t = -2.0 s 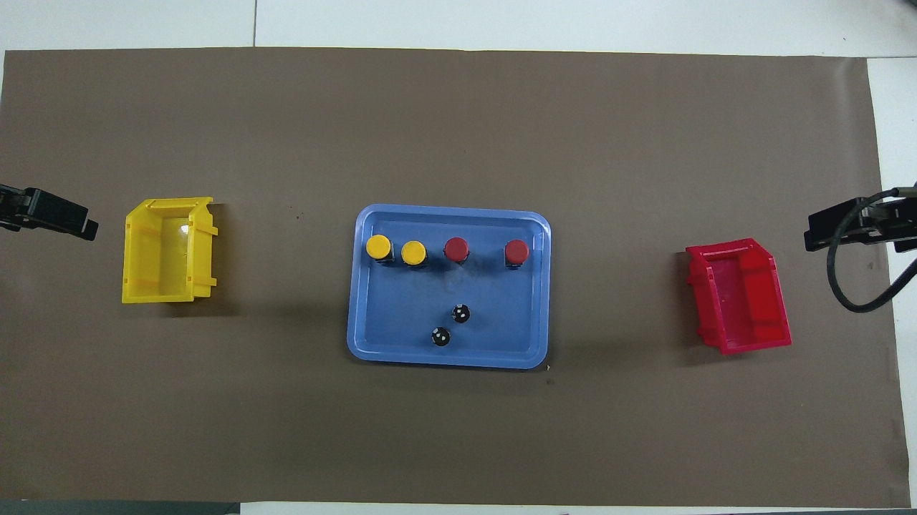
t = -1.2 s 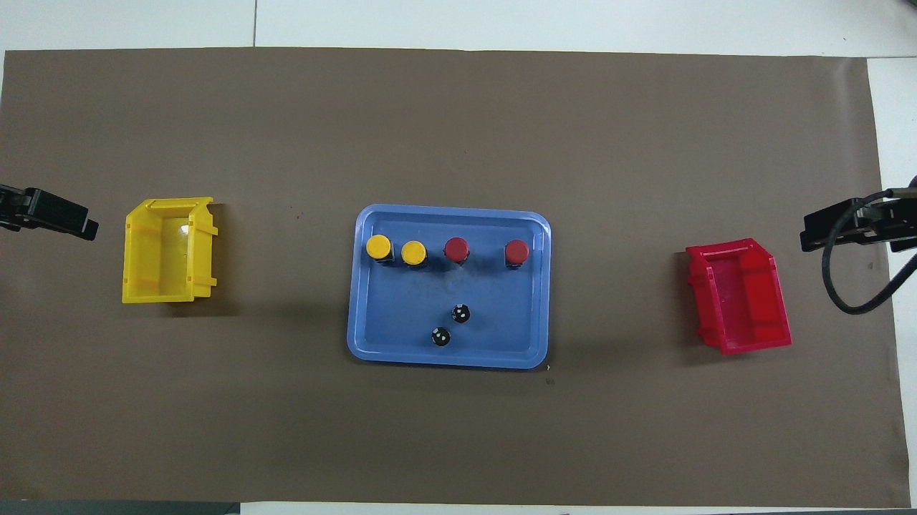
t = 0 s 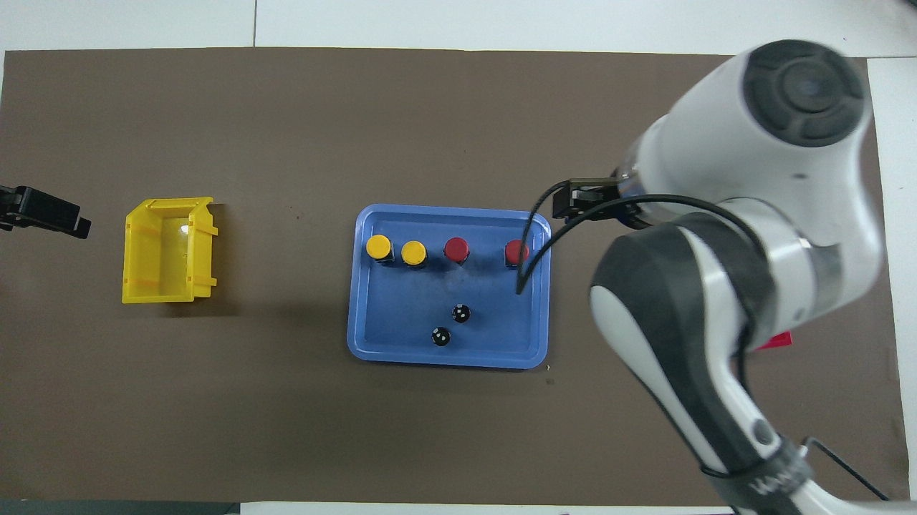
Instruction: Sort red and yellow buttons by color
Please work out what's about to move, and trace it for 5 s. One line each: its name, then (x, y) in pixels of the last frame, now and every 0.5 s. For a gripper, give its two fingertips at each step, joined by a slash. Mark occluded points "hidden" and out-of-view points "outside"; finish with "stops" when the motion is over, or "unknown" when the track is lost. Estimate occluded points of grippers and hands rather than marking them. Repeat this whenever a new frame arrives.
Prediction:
red push button: (516, 253) (516, 253) hidden hidden hidden (625, 220) (692, 261) (767, 307) (755, 315) stops
robot's left gripper: (78, 227)/(6, 221) (72, 211)/(0, 205) (63, 210)/outside (50, 210)/outside (50, 210)/outside (51, 210)/outside (51, 210)/outside (57, 209)/outside (59, 210)/outside (230, 215)/(168, 219) (374, 231)/(330, 240)
robot's right gripper: (613, 220)/(547, 217) (579, 242)/(523, 238) (549, 255)/(495, 252) (539, 254)/(492, 251) (524, 256)/(499, 255) (594, 218)/(572, 217) (778, 282)/(755, 284) (775, 305)/(754, 308) (759, 311)/(739, 314) (751, 312)/(732, 315) (751, 313)/(731, 316)

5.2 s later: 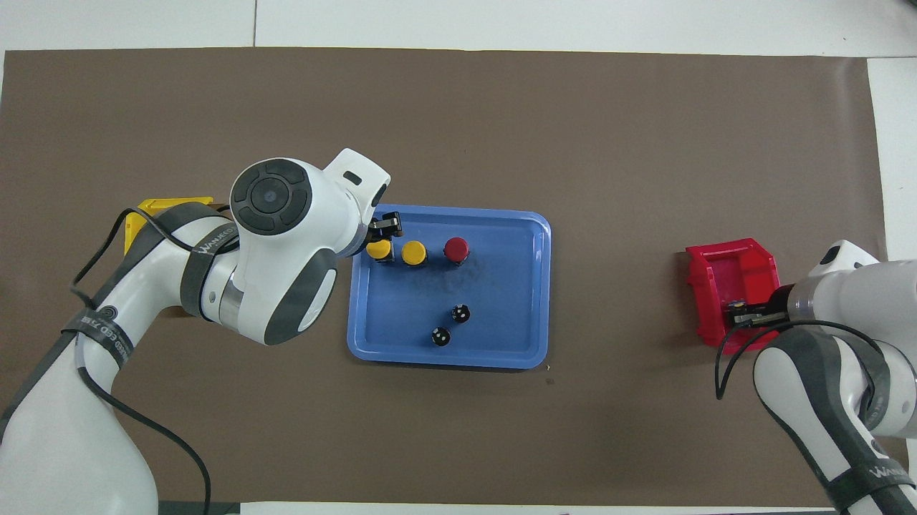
red push button: (456, 250) (456, 250) (456, 250) (456, 250) (456, 250) hidden hidden hidden hidden (723, 216) (763, 257)
yellow push button: (380, 249) hidden (367, 242) (297, 237) (174, 229) (136, 239) (158, 258) stops
robot's left gripper: (383, 231)/(342, 240) (394, 243)/(354, 251) (384, 238)/(362, 244) (333, 243)/(307, 249) (125, 212)/(98, 218) (145, 231)/(120, 236) (164, 254)/(141, 258) (168, 255)/(139, 261) (151, 242)/(105, 251) (97, 248)/(24, 246) (293, 246)/(232, 252)
robot's right gripper: (754, 312)/(729, 316) (771, 301)/(736, 307) (746, 247)/(707, 250) (639, 210)/(596, 208) (499, 221)/(460, 216) (472, 237)/(435, 234) (474, 244)/(439, 242) (469, 246)/(445, 244) (519, 206)/(493, 202) (774, 212)/(745, 214) (776, 254)/(751, 257)

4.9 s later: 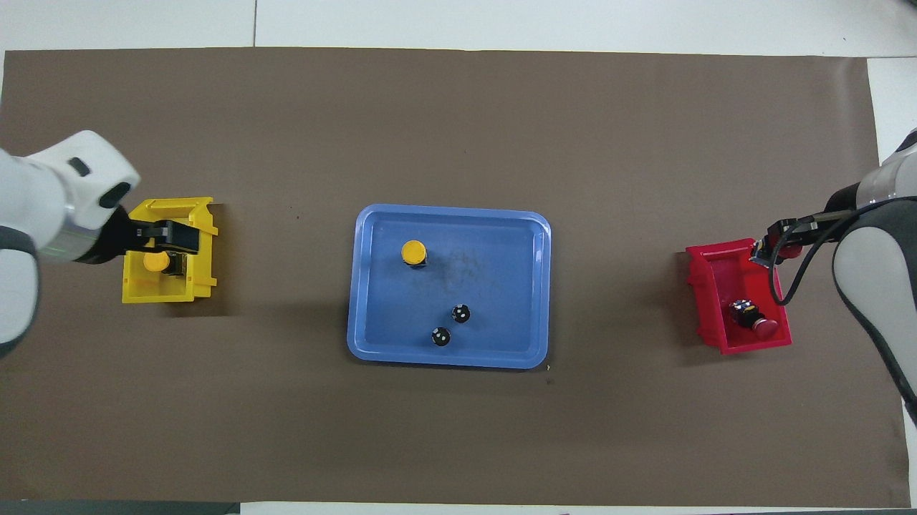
red push button: (769, 252) (737, 277) stops
yellow push button: (414, 253) (414, 253) hidden hidden hidden (250, 211) (146, 186) (155, 203) (163, 220) stops
robot's left gripper: (243, 244)/(179, 248) (388, 243)/(340, 253) (434, 251)/(390, 261) (426, 244)/(394, 252) (403, 238)/(380, 244) (217, 188)/(191, 194) (141, 172)/(116, 177) (155, 192)/(131, 196) (160, 204)/(136, 208) (170, 214)/(147, 218) (171, 212)/(141, 216)
robot's right gripper: (787, 246)/(761, 249) (758, 270)/(734, 274) (751, 274)/(727, 277) (788, 264)/(732, 272) (874, 247)/(806, 253) outside/(886, 238) outside/(868, 230) outside/(863, 234) stops

